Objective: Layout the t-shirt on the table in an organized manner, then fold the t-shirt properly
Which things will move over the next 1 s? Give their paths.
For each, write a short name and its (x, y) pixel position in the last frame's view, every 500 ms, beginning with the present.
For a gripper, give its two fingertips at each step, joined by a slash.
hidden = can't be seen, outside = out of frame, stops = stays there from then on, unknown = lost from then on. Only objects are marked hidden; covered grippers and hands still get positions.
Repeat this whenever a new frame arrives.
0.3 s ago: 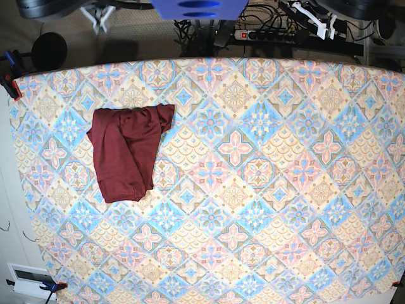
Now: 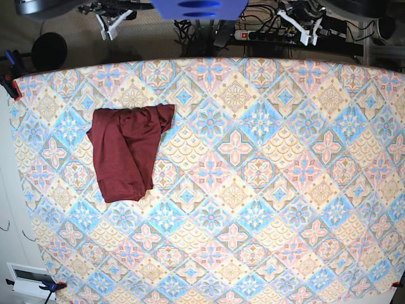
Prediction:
robot's left gripper: (285, 17)/(285, 17) (263, 14)/(262, 14) (247, 26)/(247, 26)
robot's right gripper: (134, 6)/(134, 6) (147, 6)/(147, 6) (143, 13)/(143, 12)

